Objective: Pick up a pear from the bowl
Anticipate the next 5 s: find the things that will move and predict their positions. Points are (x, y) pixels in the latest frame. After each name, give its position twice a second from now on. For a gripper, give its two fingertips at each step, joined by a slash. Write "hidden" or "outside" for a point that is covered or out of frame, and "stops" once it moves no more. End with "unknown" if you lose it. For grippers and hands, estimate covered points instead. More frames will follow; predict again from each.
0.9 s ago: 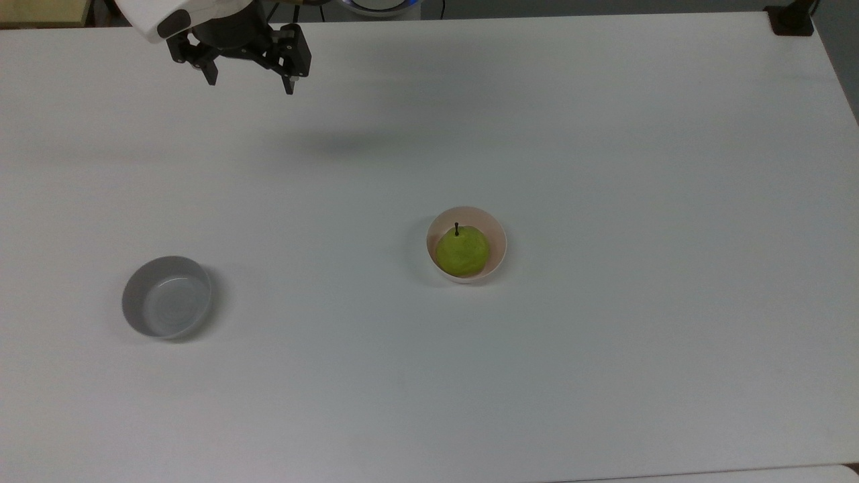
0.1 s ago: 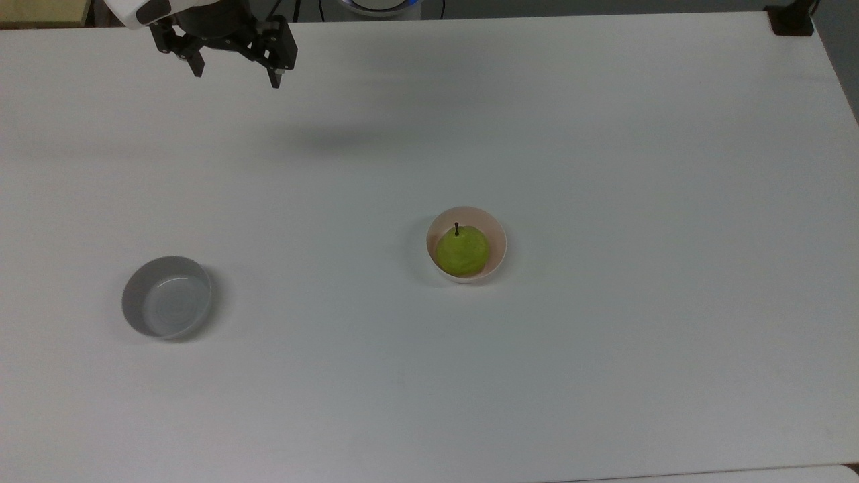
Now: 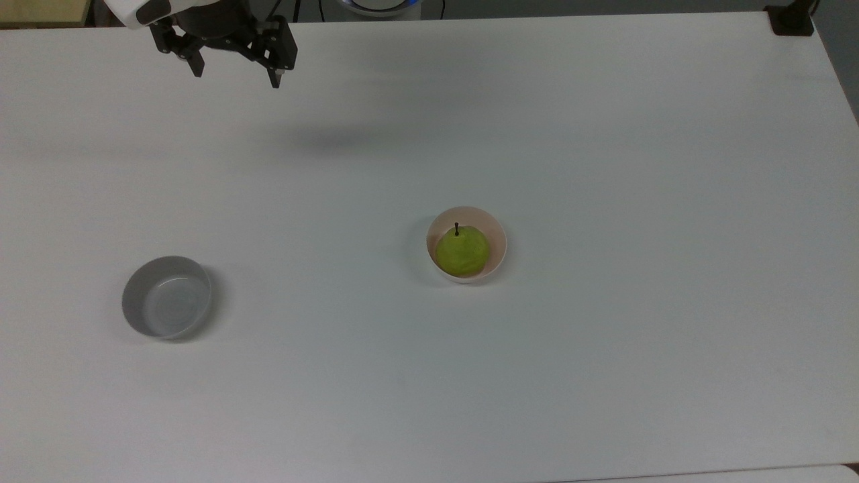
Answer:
green pear: (463, 251) (463, 251) (463, 251) (463, 251) (463, 251) (467, 252) (452, 230) (378, 178) (292, 149) (274, 168) (281, 186)
gripper: (202, 69)/(273, 80) (215, 73)/(286, 83) (331, 121)/(401, 128) (412, 198)/(476, 207) (433, 229)/(492, 238) (445, 243)/(494, 250) (447, 242)/(495, 250) (353, 161)/(407, 169) (248, 129)/(299, 134) (250, 160)/(297, 163) (257, 182)/(302, 184)

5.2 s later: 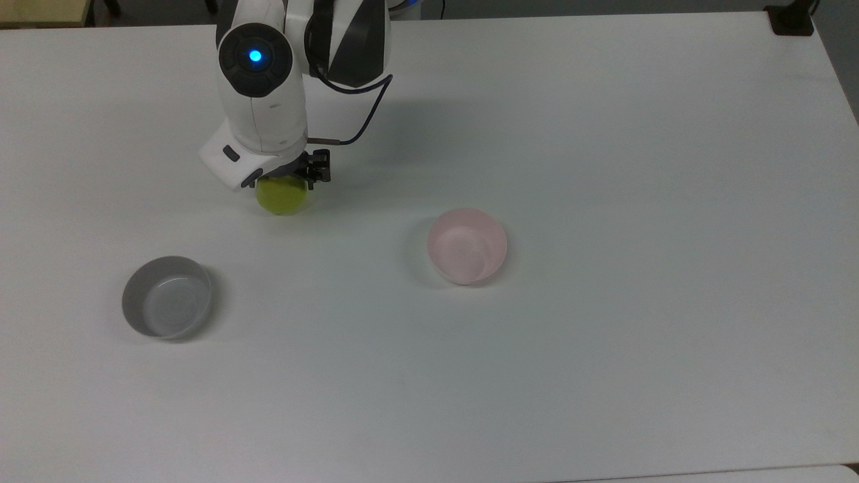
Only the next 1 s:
gripper: (254, 181)/(306, 184) (240, 143)/(304, 147) (245, 76)/(315, 81)

